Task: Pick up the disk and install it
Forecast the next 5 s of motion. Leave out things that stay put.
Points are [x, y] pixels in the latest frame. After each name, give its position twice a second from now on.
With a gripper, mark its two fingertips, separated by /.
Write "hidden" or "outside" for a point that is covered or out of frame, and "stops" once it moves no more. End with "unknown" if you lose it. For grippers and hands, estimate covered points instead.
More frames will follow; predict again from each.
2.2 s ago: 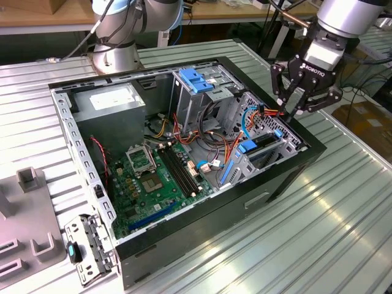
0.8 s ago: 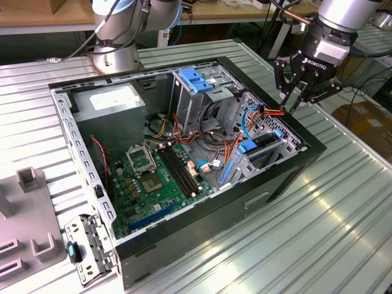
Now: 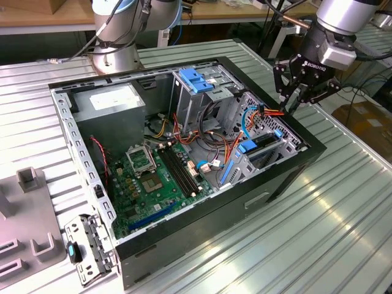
gripper: [282, 108]/[291, 111] [281, 109]/[290, 111] [281, 110]/[290, 111] [283, 110]/[288, 111] [285, 109]/[288, 109] [283, 109]/[286, 110] [282, 110]/[284, 111] stops

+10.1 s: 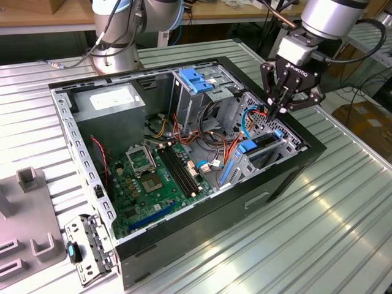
multicolored power cable with black connector: [262, 113] [262, 113] [262, 114] [260, 115] [259, 117] [259, 118] [260, 120] [260, 121] stops
gripper: [272, 114]/[274, 116] [271, 115]/[274, 116] [271, 115]/[273, 117] [268, 117]/[270, 119] [269, 119]/[271, 121] [268, 121]/[270, 123] [269, 123]/[271, 125] [270, 124]/[272, 126] [271, 126]/[273, 128] stops

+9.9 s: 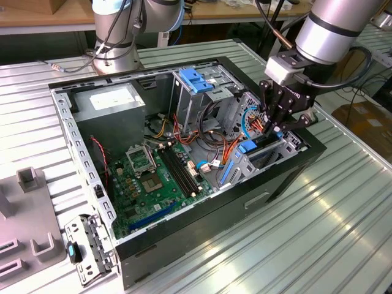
gripper: [268, 132]/[270, 134] [268, 132]/[270, 134] [267, 130]/[271, 135] [268, 126]/[275, 132] [269, 127]/[273, 131] [271, 129]/[271, 129] [271, 129]/[271, 129] [270, 129]/[270, 129] [268, 130]/[268, 131] [269, 125]/[269, 125] [271, 115]/[271, 115]

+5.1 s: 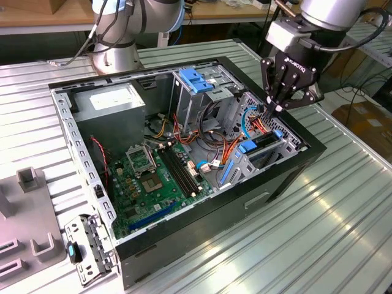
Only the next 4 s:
gripper: [271, 114]/[271, 114] [268, 107]/[268, 107] [264, 103]/[264, 103] [263, 102]/[263, 103] [262, 102]/[262, 102] [261, 104]/[267, 107] [260, 105]/[265, 108] [259, 107]/[264, 110] [260, 109]/[261, 109]

